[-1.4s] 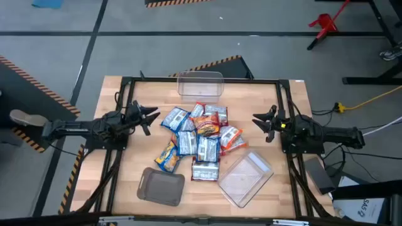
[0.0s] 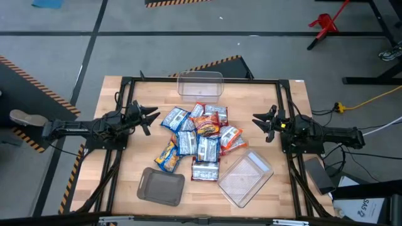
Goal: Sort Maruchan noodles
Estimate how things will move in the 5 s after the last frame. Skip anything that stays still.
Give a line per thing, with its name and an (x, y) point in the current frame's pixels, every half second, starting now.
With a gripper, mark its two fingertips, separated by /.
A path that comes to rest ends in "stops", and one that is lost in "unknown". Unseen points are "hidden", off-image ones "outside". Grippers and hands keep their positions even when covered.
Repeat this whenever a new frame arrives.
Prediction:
blue noodle packet: (208, 149) (208, 149) (208, 149) (208, 149) (208, 149) (208, 149) (208, 150) (206, 148) (196, 135) (187, 124) (183, 120)
robot's left gripper: (158, 108)/(160, 113) (158, 108)/(160, 113) (157, 107)/(159, 110) (136, 91)/(135, 95) (133, 84)/(132, 86) (161, 104)/(161, 109) (164, 110)/(164, 117) (164, 110)/(164, 117) (162, 103)/(164, 109) (169, 111)/(171, 120) (177, 117)/(178, 127)
robot's right gripper: (252, 120)/(252, 116) (253, 117)/(253, 113) (256, 110)/(256, 108) (261, 103)/(261, 101) (241, 104)/(244, 98) (210, 138)/(211, 126) (204, 149)/(205, 138) (208, 149)/(208, 146) (195, 137)/(195, 136) (186, 118)/(186, 118) (182, 115)/(182, 115)

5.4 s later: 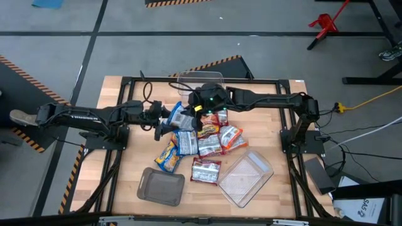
blue noodle packet: (181, 117) (178, 114) (176, 116) (174, 129) (172, 150) (169, 168) (165, 180) (164, 181) (162, 184) (161, 189) (161, 188)
robot's left gripper: (179, 117)/(179, 127) (178, 116)/(179, 122) (178, 117)/(179, 122) (175, 127)/(174, 132) (164, 134)/(164, 141) (160, 170)/(159, 177) (157, 176)/(157, 182) (156, 175)/(156, 184) (157, 186)/(156, 198) (161, 193)/(161, 204) (160, 187)/(159, 198)
robot's right gripper: (180, 112)/(180, 112) (178, 111)/(178, 111) (179, 114)/(180, 107) (194, 110)/(195, 101) (198, 115)/(199, 106) (202, 120)/(202, 111) (202, 120)/(202, 111) (202, 120)/(202, 111) (201, 139)/(201, 130) (200, 161)/(200, 151) (202, 163)/(201, 153)

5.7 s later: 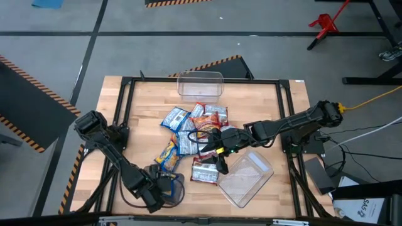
blue noodle packet: (187, 143) (187, 143) (187, 143) (187, 143) (187, 143) (187, 143) (187, 143) (186, 141) (185, 138) (176, 134) (168, 130)
robot's left gripper: (164, 184)/(164, 194) (162, 184)/(162, 194) (160, 185)/(160, 192) (161, 179)/(162, 185) (163, 138)/(167, 145) (162, 136)/(167, 146) (157, 130)/(161, 140) (155, 126)/(159, 136) (154, 123)/(159, 132) (145, 109)/(150, 115) (153, 126)/(155, 128)
robot's right gripper: (202, 163)/(201, 153) (202, 163)/(201, 153) (202, 163)/(201, 153) (202, 163)/(201, 154) (200, 153)/(200, 141) (187, 141)/(186, 127) (183, 142)/(182, 129) (187, 141)/(186, 136) (182, 135)/(181, 135) (171, 119)/(170, 119) (169, 126)/(169, 126)

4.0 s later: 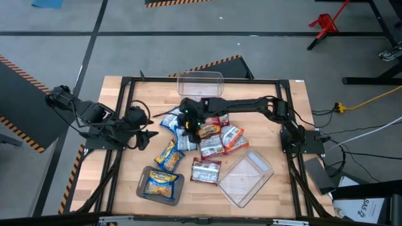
blue noodle packet: (185, 138) (176, 134) (168, 130) (162, 139) (157, 131) (155, 123) (153, 119) (151, 118) (146, 114) (145, 113) (147, 110)
robot's left gripper: (154, 123)/(159, 132) (145, 109)/(150, 115) (153, 126)/(155, 128) (157, 129)/(155, 127) (155, 126)/(149, 119) (155, 125)/(147, 116) (156, 120)/(147, 111) (155, 127)/(145, 117) (151, 120)/(139, 111) (149, 114)/(137, 107) (147, 112)/(137, 107)
robot's right gripper: (182, 135)/(181, 135) (171, 119)/(170, 119) (169, 126)/(169, 126) (166, 135)/(166, 135) (159, 131)/(159, 131) (157, 122)/(157, 122) (154, 117)/(154, 117) (152, 113)/(152, 113) (146, 110)/(146, 110) (146, 113)/(146, 112) (151, 117)/(151, 107)

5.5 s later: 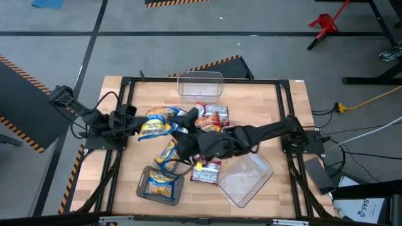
blue noodle packet: (158, 124) (162, 148) (165, 159) (165, 161) (165, 161) (165, 161) (165, 161) (165, 161) (165, 161) (167, 161) (171, 157)
robot's left gripper: (155, 122)/(147, 119) (158, 139)/(153, 137) (162, 150)/(161, 150) (155, 138)/(154, 140) (145, 135)/(147, 139) (149, 140)/(154, 147) (153, 147)/(158, 152) (155, 152)/(159, 156) (156, 155)/(161, 157) (160, 155)/(163, 155) (166, 152)/(166, 152)
robot's right gripper: (170, 131)/(170, 118) (203, 142)/(206, 128) (208, 156)/(210, 141) (199, 158)/(199, 144) (199, 154)/(199, 140) (199, 153)/(199, 139) (199, 154)/(199, 140) (200, 155)/(199, 141) (199, 154)/(199, 140) (200, 154)/(199, 140) (201, 152)/(201, 138)

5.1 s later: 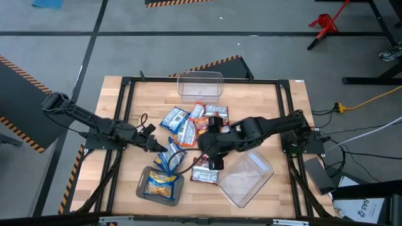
blue noodle packet: (171, 156) (171, 157) (165, 164) (158, 175) (151, 181) (149, 178) (148, 174) (149, 171) (155, 171) (161, 175) (164, 180)
robot's left gripper: (167, 151)/(167, 151) (168, 148)/(167, 148) (159, 161)/(158, 162) (157, 172)/(157, 173) (152, 176)/(153, 177) (148, 169)/(148, 170) (147, 172)/(147, 172) (149, 168)/(149, 169) (156, 170)/(156, 170) (170, 174)/(170, 175) (169, 182)/(169, 182)
robot's right gripper: (202, 151)/(203, 136) (207, 146)/(209, 131) (207, 146)/(209, 131) (209, 145)/(211, 131) (209, 145)/(211, 130) (210, 145)/(212, 130) stops

